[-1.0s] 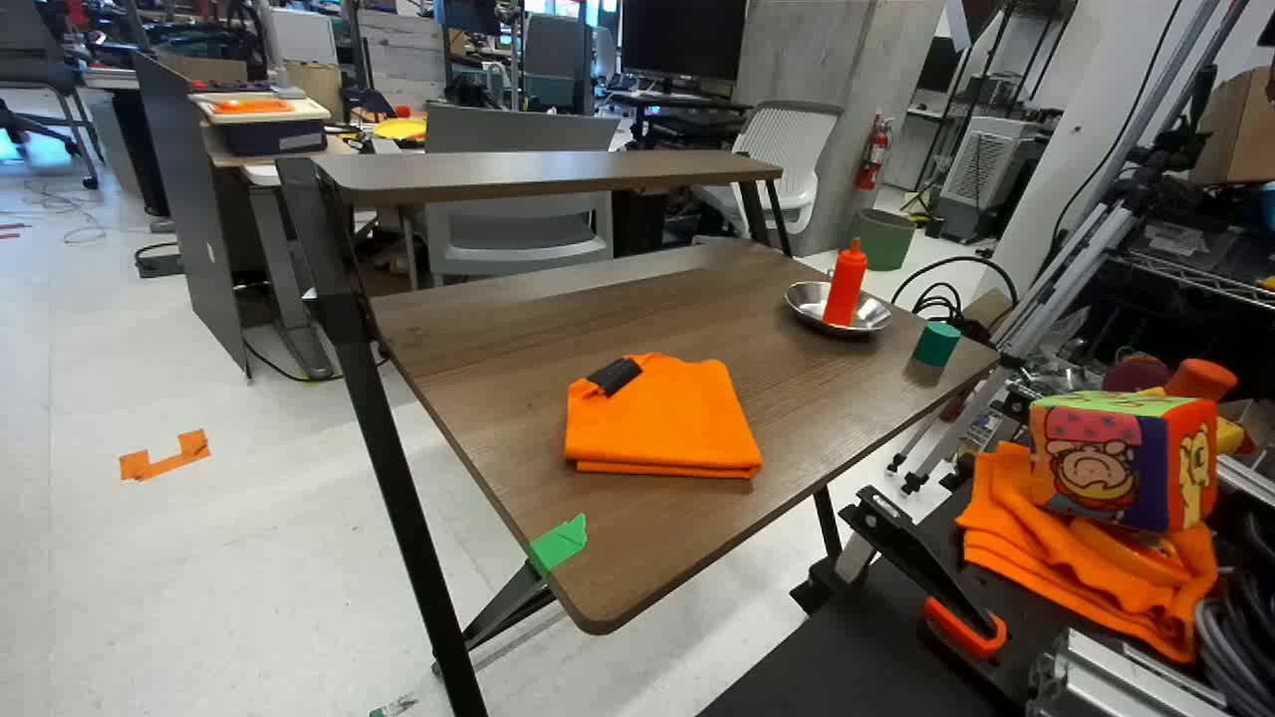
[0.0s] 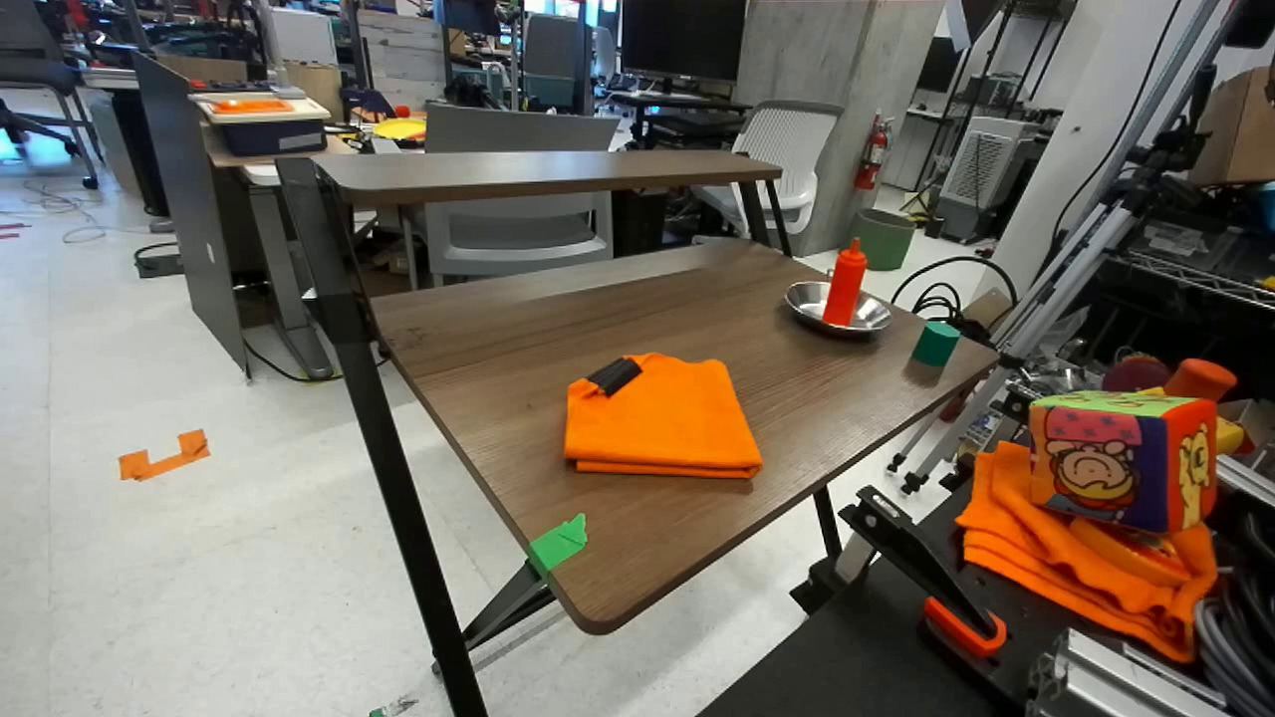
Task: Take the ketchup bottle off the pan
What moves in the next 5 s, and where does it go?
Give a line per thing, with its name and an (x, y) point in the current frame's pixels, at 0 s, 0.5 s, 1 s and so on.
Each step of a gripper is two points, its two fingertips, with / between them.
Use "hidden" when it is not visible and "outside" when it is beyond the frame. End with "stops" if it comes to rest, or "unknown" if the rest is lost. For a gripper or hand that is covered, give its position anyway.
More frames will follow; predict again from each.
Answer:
red ketchup bottle: (845, 285) (845, 285) (845, 285) (845, 285) (845, 285) (846, 285) (852, 285) (848, 239) (833, 159) (794, 195) (787, 245)
gripper: (1253, 44)/(1273, 16) (1089, 92)/(1050, 77) (1009, 166)/(952, 163) (942, 208)/(887, 208) (903, 236)/(850, 239) (880, 262)/(832, 269) (863, 277)/(840, 281) (862, 226)/(839, 228) (848, 156)/(824, 151) (806, 193)/(782, 188) (800, 241)/(777, 238)

